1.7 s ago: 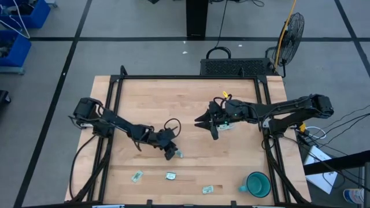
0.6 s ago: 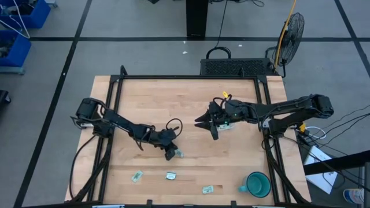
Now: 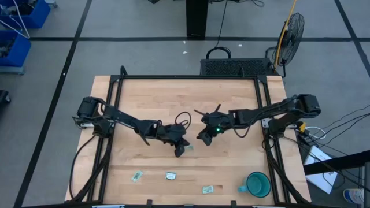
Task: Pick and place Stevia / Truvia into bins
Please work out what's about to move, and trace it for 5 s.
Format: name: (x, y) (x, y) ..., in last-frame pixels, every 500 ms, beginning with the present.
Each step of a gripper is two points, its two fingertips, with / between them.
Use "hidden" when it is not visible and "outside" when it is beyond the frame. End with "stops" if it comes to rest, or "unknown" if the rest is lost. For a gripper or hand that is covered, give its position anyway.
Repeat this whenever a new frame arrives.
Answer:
green sweetener packet: (188, 148) hidden hidden hidden (178, 147) (179, 148) (179, 148) (179, 148) (179, 145) (181, 141) (181, 141)
robot's left gripper: (189, 145)/(189, 145) (187, 145)/(187, 145) (188, 145)/(188, 145) (185, 148)/(185, 148) (172, 144)/(174, 148) (173, 142)/(176, 147) (173, 142)/(176, 147) (174, 146)/(175, 147) (179, 140)/(179, 140) stops
robot's right gripper: (197, 137)/(199, 134) (194, 144)/(195, 139) (189, 149)/(188, 145) (188, 149)/(188, 146) (189, 149)/(189, 146) (188, 149)/(189, 146) (188, 149)/(189, 146) (188, 149)/(189, 146) (186, 149)/(187, 146) (183, 144)/(183, 141) (181, 143)/(182, 140)

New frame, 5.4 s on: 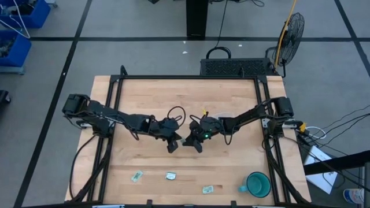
green sweetener packet: (182, 140) (183, 141) (188, 136) (213, 116) (221, 123) (222, 123) (223, 123) (223, 122) (223, 122) (223, 122) hidden
green sweetener packet: (137, 176) (137, 176) (137, 176) (137, 176) (137, 176) (137, 176) (137, 176) (137, 176) hidden hidden (161, 150)
robot's left gripper: (181, 138)/(181, 138) (181, 140)/(182, 142) (179, 139)/(181, 143) (179, 139)/(181, 144) (180, 138)/(182, 143) (180, 139)/(181, 143) (158, 154)/(159, 158) (133, 169)/(135, 174) (134, 172)/(136, 177) (133, 173)/(134, 174) (150, 163)/(151, 163)
robot's right gripper: (182, 144)/(182, 143) (184, 144)/(184, 144) (187, 138)/(187, 137) (215, 113)/(215, 113) (230, 117)/(230, 117) (227, 119)/(230, 118) (204, 107)/(205, 106) (203, 107)/(204, 106) (203, 107)/(204, 106) (203, 107)/(204, 106) (199, 117)/(200, 116)

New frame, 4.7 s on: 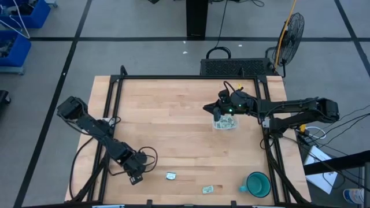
green sweetener packet: hidden (161, 150) (169, 140) (176, 130) (177, 130) (177, 130) hidden hidden hidden hidden (220, 122)
robot's left gripper: (135, 174)/(135, 174) (159, 152)/(159, 152) (174, 135)/(174, 135) (176, 131)/(176, 131) (177, 130)/(177, 131) (175, 130)/(177, 132) (175, 131)/(178, 133) (175, 131)/(178, 133) (175, 130)/(178, 133) (175, 130)/(178, 133) (168, 149)/(170, 153)
robot's right gripper: (203, 107)/(204, 106) (190, 125)/(191, 124) (180, 132)/(181, 131) (177, 129)/(178, 128) (177, 128)/(178, 128) (178, 128)/(178, 128) (200, 121)/(200, 121) (221, 116)/(221, 116) (218, 120)/(218, 120) (217, 120)/(218, 120) (210, 111)/(210, 111)

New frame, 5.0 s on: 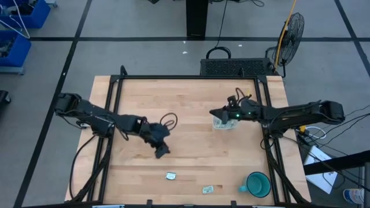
white sweetener packet: (171, 176) (171, 176) (171, 176) (171, 176) (171, 175) (172, 175) (175, 166) (179, 154) (182, 153) (184, 153) (186, 153)
robot's left gripper: (168, 149)/(170, 153) (161, 164)/(163, 168) (166, 170)/(168, 174) (165, 173)/(167, 176) (167, 172)/(168, 172) (168, 172)/(168, 172) (169, 171)/(169, 171) (181, 153)/(181, 153) (186, 146)/(186, 146) (186, 149)/(186, 149) (186, 141)/(186, 141)
robot's right gripper: (210, 111)/(210, 111) (210, 111)/(211, 110) (210, 111)/(210, 110) (210, 111)/(210, 110) (210, 111)/(211, 111) (210, 112)/(211, 111) (209, 119)/(210, 117) (201, 138)/(202, 135) (189, 149)/(188, 144) (188, 150)/(187, 144) (189, 153)/(188, 147)

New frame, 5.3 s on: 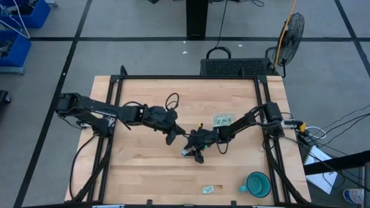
white sweetener packet: (186, 153) (185, 153) hidden hidden hidden hidden hidden (231, 118) stops
robot's right gripper: (184, 155)/(184, 149) (186, 153)/(185, 148) (186, 149)/(186, 149) (190, 143)/(190, 143) (228, 114)/(228, 114) (231, 115)/(232, 115) (216, 119)/(217, 117) (215, 156)/(213, 152) (213, 172)/(209, 165) (210, 193)/(205, 187) (208, 190)/(204, 183)

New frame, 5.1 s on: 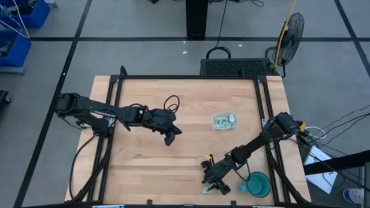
green sweetener packet: (208, 190) (208, 190) (206, 186) (207, 170) (214, 134) (218, 119) stops
robot's left gripper: (181, 132)/(182, 133) (181, 133)/(181, 134) (181, 133)/(181, 134) (181, 133)/(181, 134) (181, 133)/(182, 134) (182, 132)/(182, 133) (170, 138)/(170, 138) (133, 111)/(133, 112) (133, 110)/(133, 111) (141, 115)/(140, 116) (141, 116)/(141, 117)
robot's right gripper: (208, 190)/(204, 183) (213, 193)/(208, 186) (210, 192)/(209, 190) (207, 173)/(207, 173) (230, 124)/(230, 123) (226, 121)/(227, 117) (230, 106)/(231, 101) (237, 111)/(238, 107) (227, 112)/(227, 109) (233, 113)/(233, 110) (233, 116)/(233, 114)

